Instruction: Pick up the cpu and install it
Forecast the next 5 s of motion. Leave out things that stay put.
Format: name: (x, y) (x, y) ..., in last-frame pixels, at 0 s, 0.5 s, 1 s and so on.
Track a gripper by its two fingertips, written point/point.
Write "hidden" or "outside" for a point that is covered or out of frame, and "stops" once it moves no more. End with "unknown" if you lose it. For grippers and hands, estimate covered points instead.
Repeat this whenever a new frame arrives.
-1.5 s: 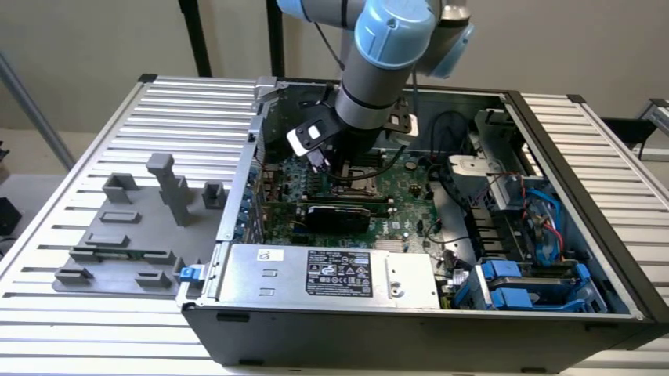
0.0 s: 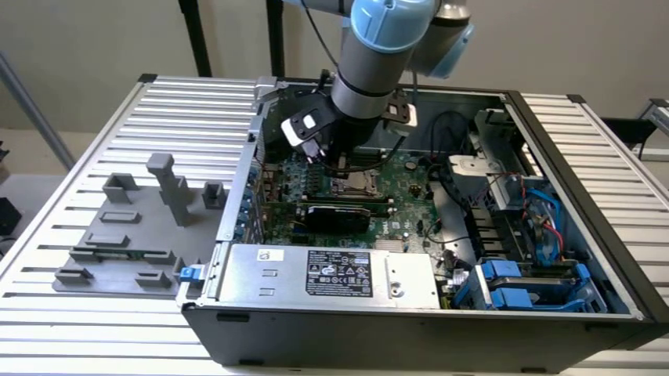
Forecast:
gripper: (329, 175)/(329, 175) (322, 170)/(322, 170) (314, 167)/(314, 167) (310, 164)/(310, 164) (309, 159)/(309, 159) (309, 154)/(309, 153) (310, 153)/(310, 153) (314, 154)/(314, 154) (314, 152)/(314, 152) (313, 144)/(313, 144) (312, 143)/(312, 143)

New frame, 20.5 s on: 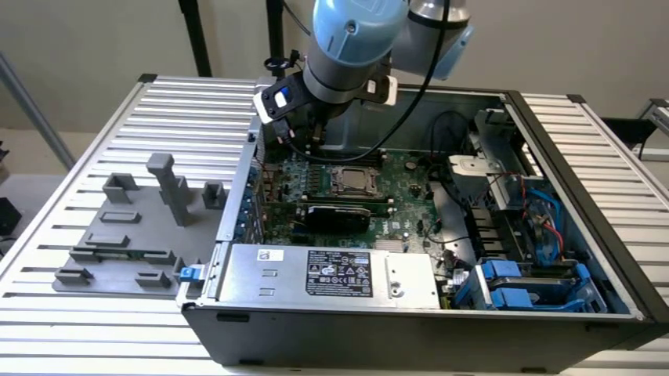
gripper: (313, 123)/(313, 123) (313, 124)/(313, 123) (313, 127)/(313, 126) (312, 131)/(312, 131) (310, 136)/(311, 135) (309, 140)/(309, 140) (309, 144)/(309, 144) (309, 146)/(309, 145) (309, 144)/(309, 143) (310, 144)/(310, 143) (315, 144)/(315, 143)

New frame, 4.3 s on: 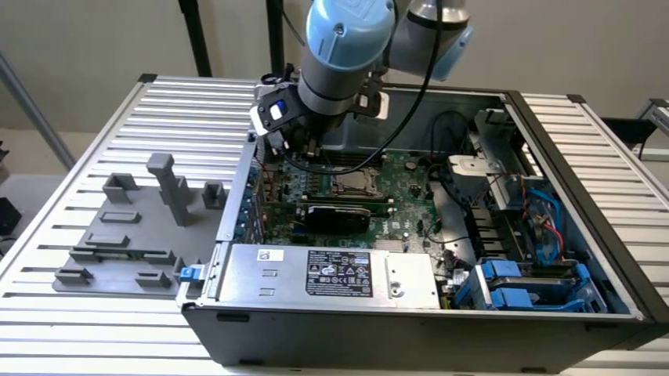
gripper: (309, 144)/(309, 143) (313, 144)/(313, 143) (320, 144)/(321, 144) (332, 144)/(332, 144) (339, 145)/(339, 145) (339, 147)/(339, 147) (338, 150)/(338, 150) (339, 151)/(339, 151) stops

